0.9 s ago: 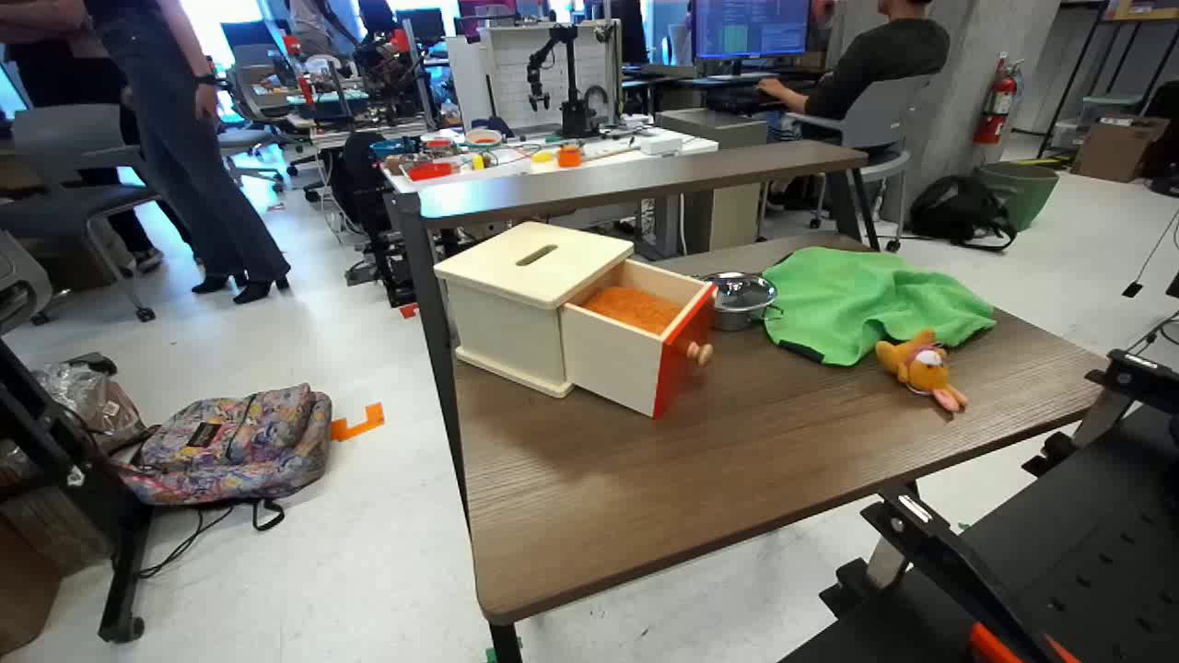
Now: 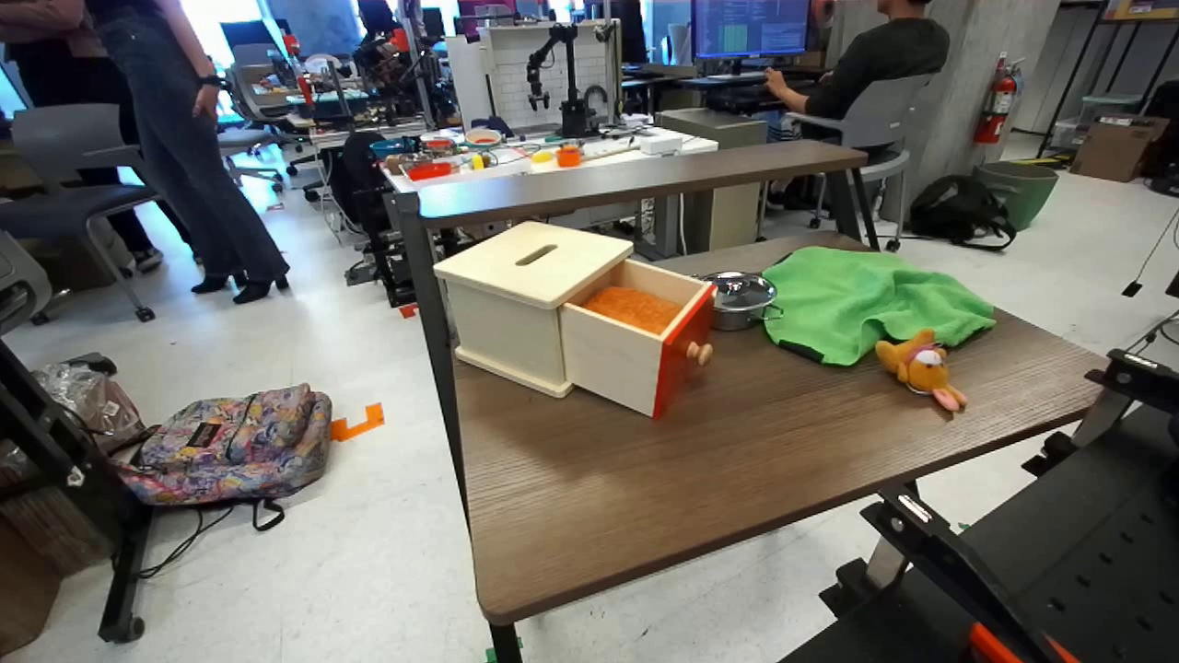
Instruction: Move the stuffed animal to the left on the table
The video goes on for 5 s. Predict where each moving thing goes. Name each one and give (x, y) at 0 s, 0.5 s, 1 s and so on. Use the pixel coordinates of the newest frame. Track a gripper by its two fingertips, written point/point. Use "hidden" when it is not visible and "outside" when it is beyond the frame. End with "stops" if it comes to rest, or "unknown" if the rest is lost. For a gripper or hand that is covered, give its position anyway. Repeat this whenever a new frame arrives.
orange stuffed animal: (919, 368) (919, 368) (919, 368) (919, 368) (919, 370) (912, 363) (883, 345) (823, 317) (751, 340) (717, 397) (720, 442)
gripper: outside (1128, 188)/(1064, 200) (1058, 303)/(993, 324) (1017, 351)/(955, 376) (976, 368)/(928, 387) (938, 382)/(924, 387) (906, 370)/(898, 373) (851, 336)/(843, 339) (777, 361)/(768, 364) (735, 418)/(725, 423) (752, 480)/(743, 485)

